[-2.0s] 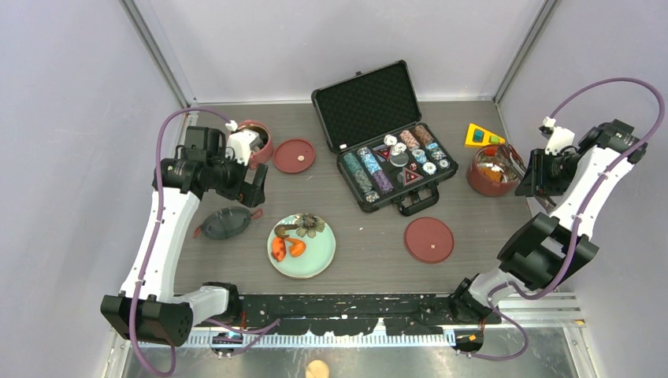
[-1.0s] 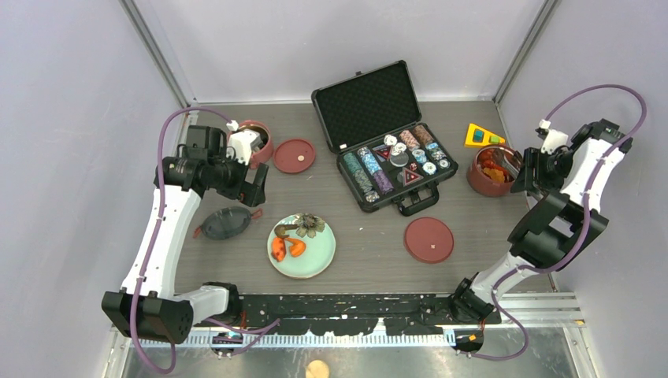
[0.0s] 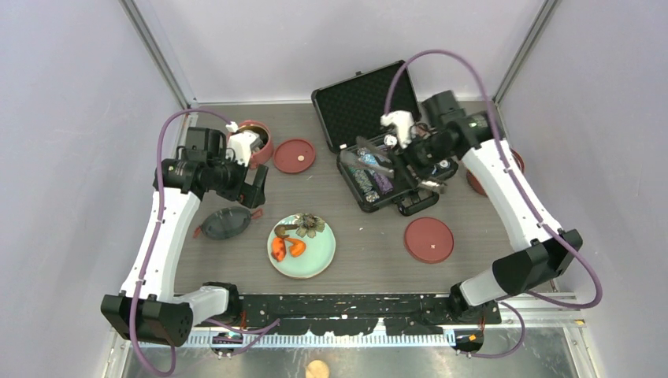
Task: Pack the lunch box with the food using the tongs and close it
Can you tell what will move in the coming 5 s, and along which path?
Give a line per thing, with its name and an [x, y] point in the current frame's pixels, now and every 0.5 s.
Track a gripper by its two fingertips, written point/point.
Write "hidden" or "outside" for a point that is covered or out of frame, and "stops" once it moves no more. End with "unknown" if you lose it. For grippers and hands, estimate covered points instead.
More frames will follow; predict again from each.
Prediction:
metal tongs: [395, 171] [358, 220] [341, 246] [337, 257] [339, 260] [339, 260] [337, 249] [334, 237] [331, 226] [321, 227] [314, 229]
robot's left gripper: [236, 187]/[265, 200] [235, 189]/[264, 200] [235, 190]/[263, 201] [235, 190]/[264, 200] [236, 190]/[264, 200] [237, 189]/[265, 199] [237, 189]/[266, 199] [242, 189]/[269, 199] [258, 182]/[279, 203] [286, 189]/[291, 226] [291, 199]/[292, 234]
robot's right gripper: [396, 187]/[405, 176] [356, 239]/[361, 223] [349, 258]/[354, 241] [344, 265]/[350, 247] [352, 269]/[360, 246] [354, 276]/[362, 251] [345, 272]/[353, 251] [346, 257]/[349, 250] [332, 235]/[334, 232] [315, 235]/[317, 234] [303, 232]/[305, 232]

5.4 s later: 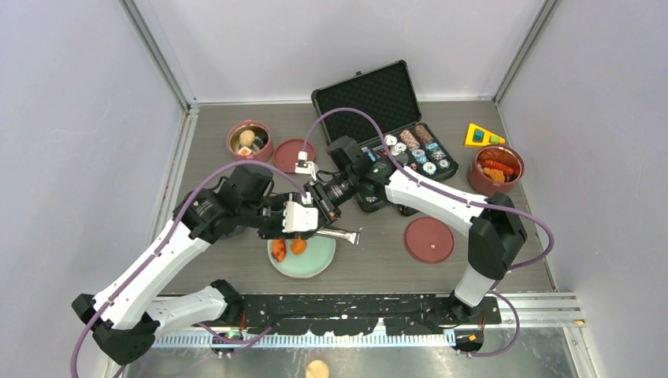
metal tongs: [309, 230] [308, 229] [307, 229] [305, 229] [303, 228] [300, 227] [299, 227] [299, 227] [314, 211] [339, 222] [337, 236]
robot's left gripper: [293, 211]/[292, 229] [290, 222]/[290, 227] [292, 225]/[291, 229] [292, 218]/[291, 240] [292, 211]/[293, 235] [289, 221]/[288, 230] [290, 224]/[289, 232] [292, 226]/[291, 234] [273, 190]/[283, 217] [246, 174]/[273, 188] [247, 176]/[274, 186]
robot's right gripper: [302, 238]/[303, 238] [311, 245]/[315, 243] [320, 244]/[324, 238] [325, 244]/[326, 243] [316, 241]/[317, 241] [317, 241]/[321, 237] [319, 243]/[321, 241] [318, 243]/[319, 241] [329, 227]/[331, 225] [356, 241]/[359, 235] [356, 249]/[358, 238]

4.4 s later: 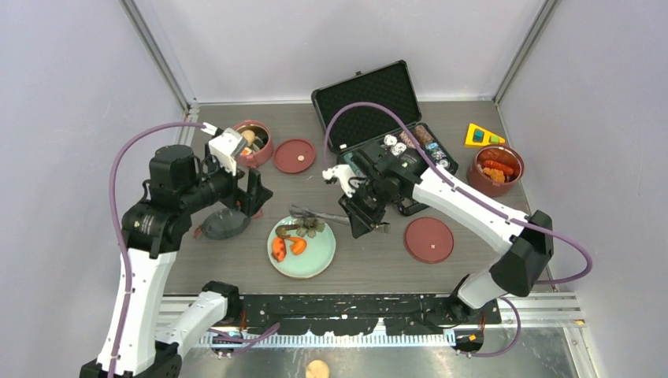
metal tongs: [339, 219] [338, 233] [337, 240] [336, 244] [335, 246] [340, 243] [355, 220] [400, 183] [478, 176] [515, 181] [528, 176]
orange toy drumstick: [296, 246] [296, 246] [297, 245] [297, 243] [299, 243] [302, 239] [315, 208] [365, 159] [453, 148] [488, 162] [494, 170]
robot's right gripper: [355, 235]/[357, 231] [356, 249]/[359, 238] [356, 253]/[359, 240] [354, 259]/[357, 245] [355, 258]/[357, 247] [361, 256]/[363, 246] [365, 243]/[368, 234] [408, 200]/[415, 195] [478, 193]/[488, 191] [521, 202]/[531, 202] [529, 198]/[539, 198]

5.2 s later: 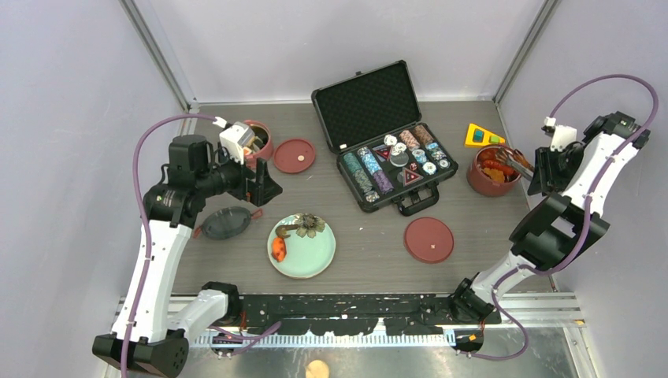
metal tongs: [533, 172] [479, 163] [420, 152] [362, 196] [332, 224] [323, 231] [321, 232] [320, 233] [321, 232] [338, 221] [410, 183]
brown toy mushroom: [285, 230] [285, 230] [285, 230] [285, 230] [285, 230] [285, 230] [285, 230] [285, 230] [285, 230] [295, 214] [373, 163]
robot's left gripper: [256, 174]/[281, 187] [256, 176]/[281, 189] [257, 176]/[282, 189] [244, 173]/[271, 178] [238, 172]/[265, 175] stops
robot's right gripper: [529, 193]/[541, 193] [514, 182]/[526, 181] [437, 171]/[446, 164] [374, 213]/[378, 203] [360, 233]/[360, 221] [352, 236]/[350, 225] [347, 237]/[344, 226] [343, 233]/[340, 224] [342, 231]/[341, 225] [352, 219]/[352, 213] [401, 185]/[405, 180]

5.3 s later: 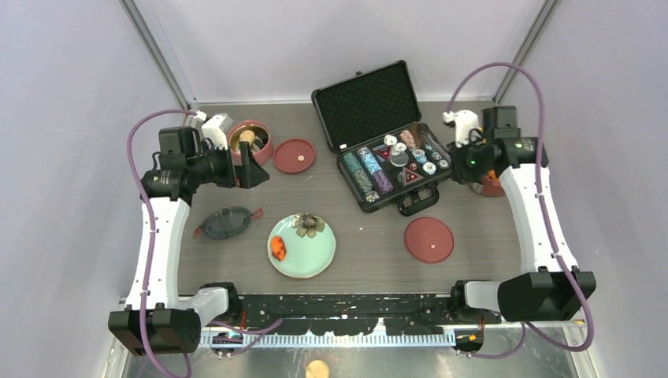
metal tongs: [451, 162] [493, 170] [518, 178] [512, 182] [468, 165] [413, 161] [364, 200] [328, 238] [316, 247] stops
brown toy mushroom: [417, 134] [464, 147] [491, 159] [491, 168] [491, 169] [491, 170] hidden [491, 170] stops
robot's right gripper: [454, 177]/[459, 174] [522, 191]/[530, 190] [520, 198]/[526, 197] [520, 202]/[529, 202] [521, 178]/[534, 177] [422, 179]/[432, 171] [366, 233]/[372, 220] [344, 256]/[349, 240] [332, 256]/[337, 242] [332, 255]/[336, 244] [344, 237]/[347, 228]

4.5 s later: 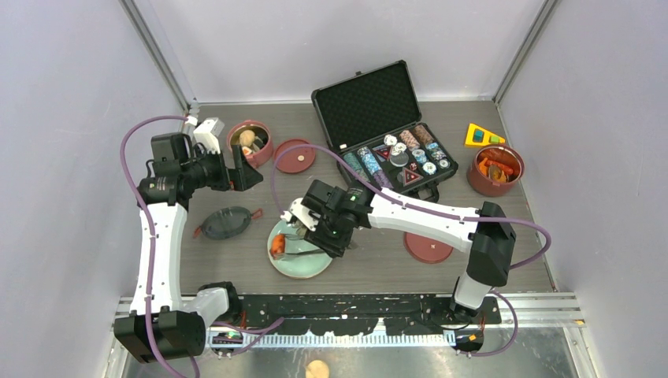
metal tongs: [313, 245] [315, 242] [316, 240] [306, 247] [308, 247] [323, 240] [327, 235] [321, 240] [318, 240] [316, 236] [321, 228]
orange toy chicken wing: [278, 245] [278, 244] [279, 242] [280, 240] [280, 240] [285, 235] [285, 237] [285, 236] [285, 235] [287, 231] [290, 222]
robot's right gripper: [332, 254]/[336, 244] [345, 234]/[349, 226] [336, 245]/[339, 237] [320, 255]/[323, 246] [324, 253]/[326, 246] [342, 244]/[344, 238] [340, 248]/[343, 239] [335, 251]/[340, 241] [333, 251]/[338, 240] [328, 247]/[333, 238] [335, 240]/[340, 232]

